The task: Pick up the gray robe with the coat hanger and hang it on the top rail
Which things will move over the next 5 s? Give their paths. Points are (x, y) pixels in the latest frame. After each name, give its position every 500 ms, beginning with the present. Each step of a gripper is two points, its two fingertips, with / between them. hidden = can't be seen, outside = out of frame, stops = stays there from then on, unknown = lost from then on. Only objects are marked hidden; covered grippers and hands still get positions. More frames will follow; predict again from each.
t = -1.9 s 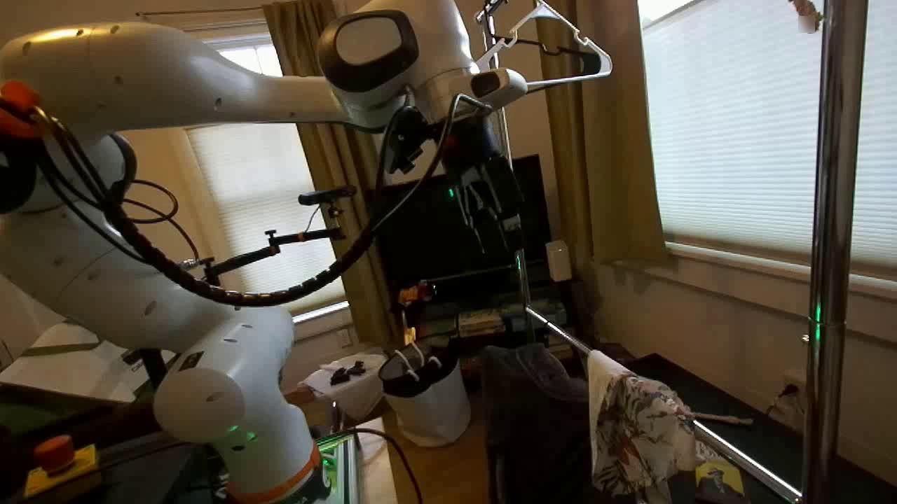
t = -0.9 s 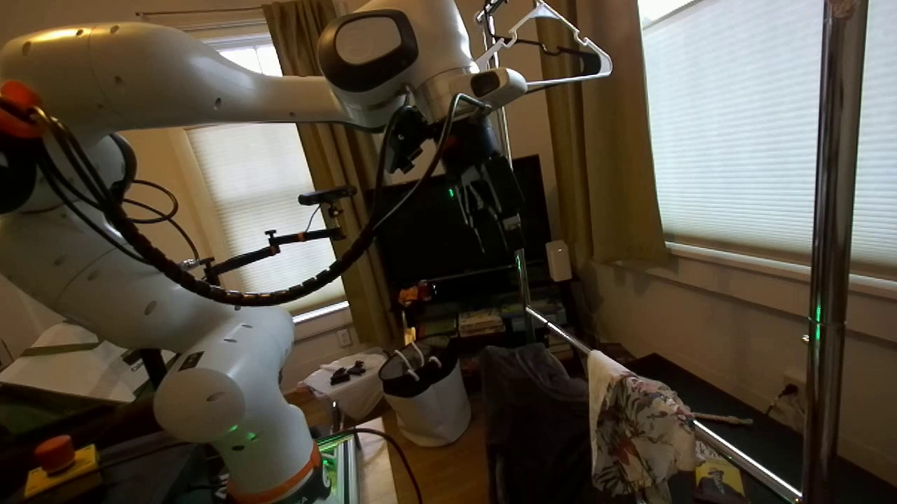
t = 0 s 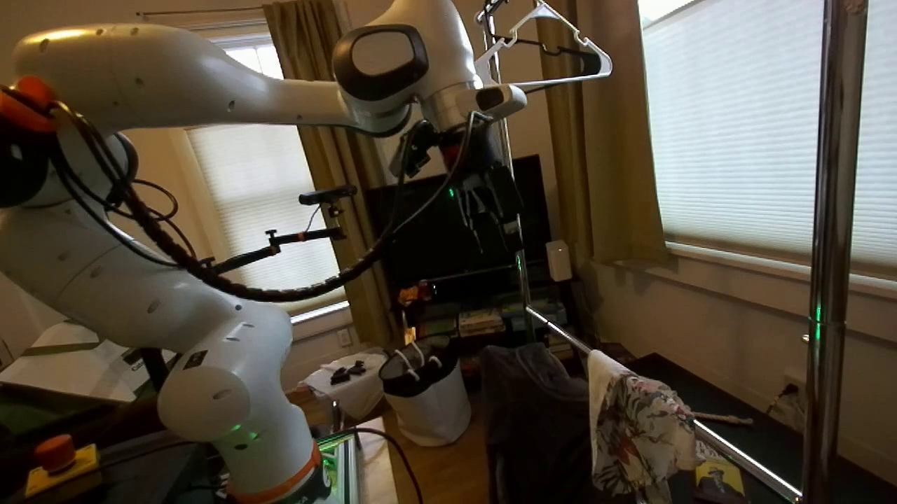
gripper: (520, 251)/(495, 253) (484, 266)/(463, 264) (478, 270)/(459, 268) (478, 285)/(472, 275) (460, 328)/(460, 318) (468, 321)/(470, 310) (487, 324)/(490, 307) (482, 353)/(490, 338) (492, 355)/(502, 339) (501, 361)/(511, 347) (502, 365)/(507, 360)

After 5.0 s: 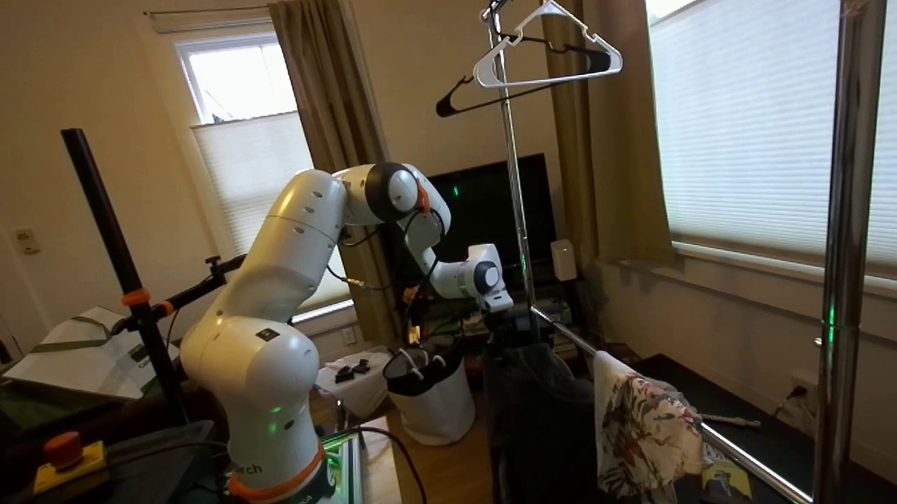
gray robe on a coat hanger: (544, 435) (541, 435) (528, 435) (514, 434) (489, 424) (482, 419) (484, 417) (483, 408) (480, 390) (503, 378) (527, 366)
gripper: (502, 365)/(507, 360) (504, 364)/(505, 363) (502, 360)/(503, 359) (484, 340)/(486, 339) (459, 324)/(461, 323) (451, 321)/(453, 321) (455, 319)/(456, 319) (442, 300)/(444, 300) (423, 261)/(426, 261) (434, 257)/(436, 257) (451, 238)/(453, 238)

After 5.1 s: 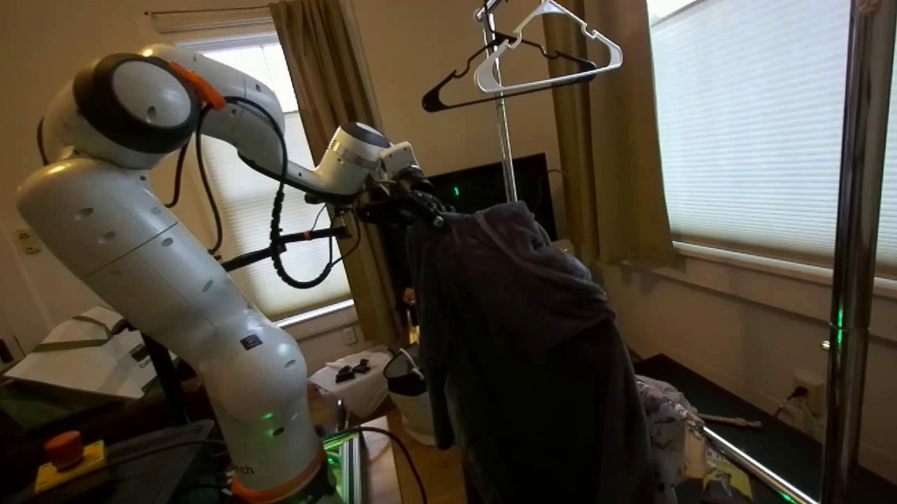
gray robe on a coat hanger: (530, 364) (555, 342) (562, 329) (623, 268) (636, 258) (633, 241) (640, 227) (647, 230) (634, 223) (644, 221) (659, 224)
gripper: (452, 229)/(454, 230) (452, 186)/(455, 187) (459, 171)/(462, 172) (482, 73)/(485, 75) (478, 71)/(481, 72) (481, 18)/(483, 19) outside outside outside outside outside

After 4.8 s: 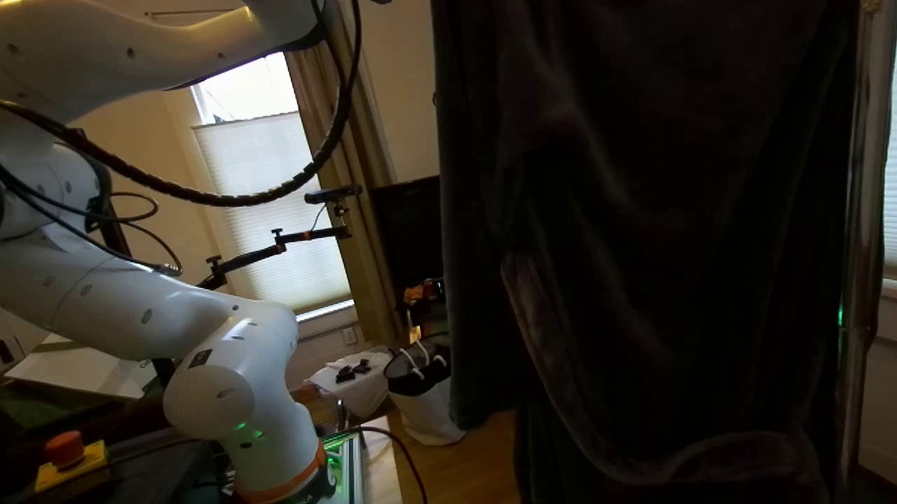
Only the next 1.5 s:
gray robe on a coat hanger: (655, 224) (666, 224) (675, 227) (677, 227)
gripper: outside outside outside (445, 66)/(453, 102)

